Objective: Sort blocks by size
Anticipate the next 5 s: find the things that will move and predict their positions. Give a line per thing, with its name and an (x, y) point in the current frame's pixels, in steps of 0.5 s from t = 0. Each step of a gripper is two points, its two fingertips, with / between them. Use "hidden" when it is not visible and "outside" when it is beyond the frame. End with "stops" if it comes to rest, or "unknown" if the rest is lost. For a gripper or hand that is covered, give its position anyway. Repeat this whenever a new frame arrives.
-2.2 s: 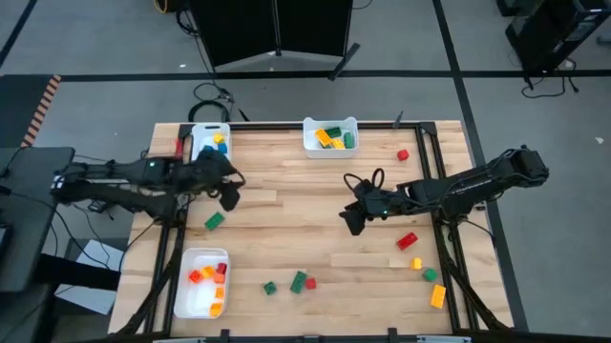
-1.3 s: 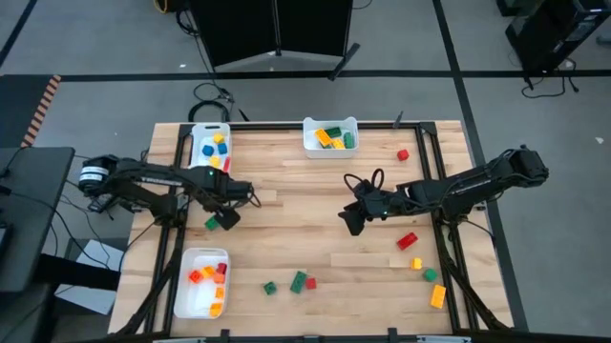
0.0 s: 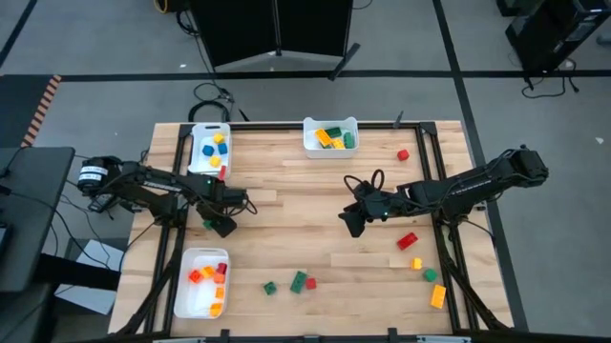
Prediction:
long green block: (212, 222) (218, 221) hidden (302, 142) hidden hidden hidden hidden (317, 147) stops
robot's left gripper: (213, 218)/(218, 223) (224, 213)/(230, 218) (262, 188)/(268, 193) (307, 137)/(312, 143) (319, 133)/(324, 138) (317, 135)/(323, 141) (318, 134)/(324, 141) (316, 131)/(325, 141) (323, 145)/(327, 158) (311, 174)/(314, 189) (284, 203)/(284, 219)
robot's right gripper: (339, 216)/(344, 210) (348, 225)/(352, 218) (362, 220)/(367, 211) (360, 219)/(365, 211) (359, 216)/(365, 209) (358, 213)/(364, 207) (358, 213)/(364, 207) (357, 213)/(363, 207) (351, 213)/(357, 207) (348, 212)/(356, 204) (346, 209)/(356, 196)

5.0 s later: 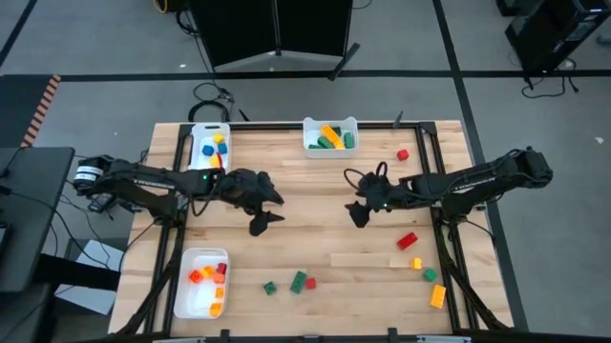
small red block: (403, 154) hidden (403, 154) (403, 154) (403, 154) (403, 155) (399, 158) (373, 161) (325, 170) (285, 176) (268, 176)
robot's left gripper: (284, 203)/(284, 219) (283, 206)/(283, 221) (284, 209)/(282, 223) (285, 209)/(282, 223) (285, 208)/(283, 223) (285, 215)/(280, 229) (285, 214)/(280, 229) (286, 195)/(286, 210) (283, 172)/(288, 189) (267, 163)/(273, 179) (258, 164)/(263, 180)
robot's right gripper: (345, 207)/(356, 195) (359, 166)/(370, 160) (389, 151)/(401, 147) (394, 153)/(407, 150) (399, 156)/(410, 152) (398, 158)/(407, 156) (398, 161)/(406, 158) (369, 163)/(376, 160) (312, 169)/(316, 166) (276, 177)/(278, 173) (255, 175)/(258, 172)

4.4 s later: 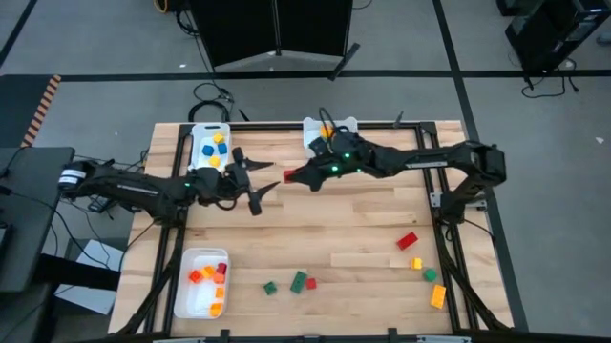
small red block: (289, 176) (272, 176) (259, 175) stops
robot's left gripper: (275, 164)/(281, 181) (258, 164)/(262, 180) (258, 164)/(263, 180) (259, 164)/(263, 180) (263, 164)/(267, 180) (265, 166)/(269, 180) stops
robot's right gripper: (287, 177)/(289, 174) (258, 177)/(260, 173) stops

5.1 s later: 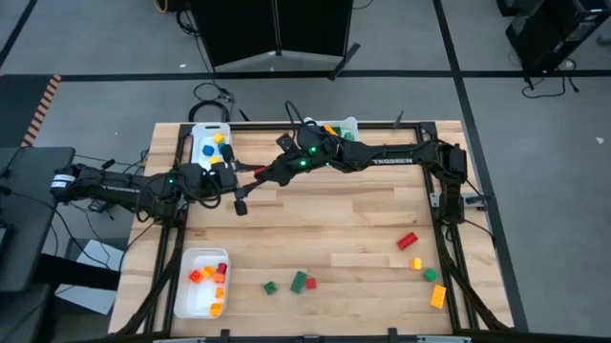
small red block: (260, 174) (243, 164) (227, 153) hidden hidden hidden hidden hidden (225, 165) stops
robot's left gripper: (266, 169)/(268, 179) (262, 164)/(265, 174) (230, 148)/(236, 155) (208, 146)/(215, 149) (209, 154)/(217, 155) (210, 154)/(218, 155) (216, 154)/(226, 156) (214, 153)/(228, 156) (210, 125)/(224, 133) (225, 147)/(234, 160) (248, 194)/(255, 208)
robot's right gripper: (254, 176)/(257, 174) (256, 175)/(260, 172) (278, 169)/(287, 164) (297, 177)/(309, 168) (296, 192)/(307, 181) (311, 206)/(323, 194) (349, 203)/(366, 192) (366, 212)/(384, 204) (365, 227)/(383, 224) (365, 232)/(382, 229) (369, 240)/(384, 233)

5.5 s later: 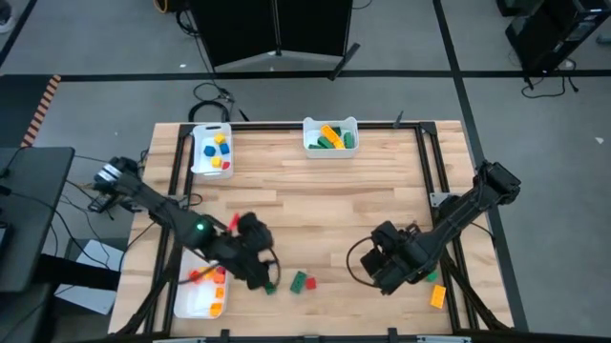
long green block: (299, 282) (299, 282) (299, 282) (299, 282) hidden hidden hidden hidden hidden hidden (317, 129)
robot's left gripper: (272, 240)/(277, 259) (293, 264)/(294, 285) (296, 252)/(300, 276) (297, 257)/(303, 278) (292, 271)/(303, 287) (290, 271)/(301, 287) (291, 268)/(300, 282) (292, 271)/(295, 278) (297, 240)/(300, 248) (308, 172)/(312, 178) (322, 124)/(326, 129)
robot's right gripper: (376, 250)/(389, 241) (377, 254)/(390, 245) (377, 254)/(389, 244) (376, 252)/(388, 243) (376, 253)/(386, 244) (374, 254)/(385, 246) (374, 254)/(385, 246) (373, 253)/(384, 245) (372, 254)/(382, 247) (373, 248)/(384, 243) (374, 228)/(387, 225)

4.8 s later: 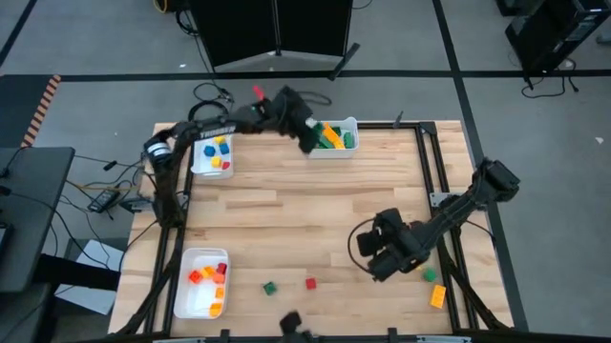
robot's left gripper: (314, 134)/(318, 139) (317, 128)/(321, 133) (315, 133)/(319, 139) (316, 132)/(320, 137) (316, 128)/(323, 136) (316, 121)/(322, 131) (312, 147)/(318, 159) (280, 197)/(285, 211) (272, 234)/(273, 251) stops
robot's right gripper: (376, 234)/(388, 231) (373, 225)/(387, 224) (372, 225)/(386, 224) (372, 226)/(385, 225) (372, 226)/(386, 224) (373, 226)/(386, 225) (383, 237)/(395, 234) (398, 245)/(407, 237) (400, 254)/(409, 246) (393, 255)/(409, 242) (402, 254)/(424, 245)

